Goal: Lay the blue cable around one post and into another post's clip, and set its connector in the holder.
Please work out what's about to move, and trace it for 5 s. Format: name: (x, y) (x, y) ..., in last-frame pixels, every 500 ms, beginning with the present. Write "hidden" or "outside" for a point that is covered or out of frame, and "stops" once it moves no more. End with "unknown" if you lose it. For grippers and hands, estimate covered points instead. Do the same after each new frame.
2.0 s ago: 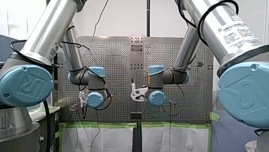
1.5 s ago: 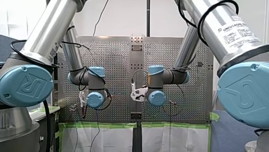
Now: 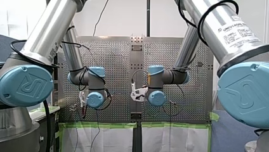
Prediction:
blue cable: (104, 97) (104, 97) (104, 98) (104, 100) (104, 101) (104, 102) (104, 101) (101, 96) (98, 91) (93, 84) (89, 77)
robot's left gripper: (106, 93) (106, 93) (106, 93) (106, 97) (106, 97) (106, 97) (108, 94) (107, 87) (102, 79) (98, 71) (90, 58)
robot's right gripper: (146, 90) (146, 90) (146, 90) (146, 90) (146, 91) (151, 104) (151, 101) (151, 90) (148, 75) (146, 59) (142, 52)

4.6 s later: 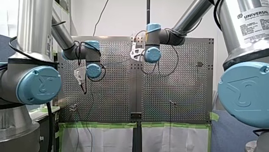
blue cable: (92, 82) (88, 76) (84, 70) (82, 66) (81, 65) (78, 66) (75, 67) (72, 69) (72, 72) (73, 73) (73, 74)
robot's left gripper: (97, 69) (89, 55) (86, 41) (84, 34) (83, 32) (79, 29) (74, 32) (73, 36) (75, 43) (76, 46) (76, 49)
robot's right gripper: (146, 57) (141, 51) (136, 49) (134, 43) (130, 39) (126, 39) (126, 38) (125, 42) (125, 43) (125, 47) (125, 49)

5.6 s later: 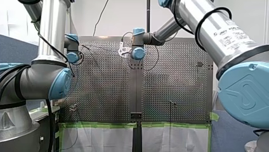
blue cable: (74, 76) (74, 75) (74, 75) (76, 72) (78, 68) (82, 63) (87, 59) (93, 59) (99, 62) (103, 68) (106, 74)
robot's right gripper: (131, 54) (134, 61) (135, 64) (140, 69) (150, 74) (163, 79) (176, 84) (192, 90) (198, 97) (198, 112) (199, 121)

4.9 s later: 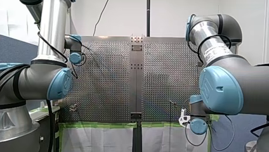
blue cable: (106, 74) (107, 76) (108, 79) stops
robot's left gripper: (81, 57) (82, 57) (82, 57) (84, 57) (84, 58) (85, 58) (84, 58) (82, 60) (72, 61) (72, 48) (70, 33)
robot's right gripper: (199, 122) (197, 115) (197, 109) (193, 111) (190, 110) (192, 109) (191, 108) (187, 109) stops

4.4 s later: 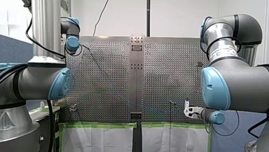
robot's left gripper: (71, 51) (70, 36) (73, 21) (77, 31) (77, 36) (77, 39) (75, 40) stops

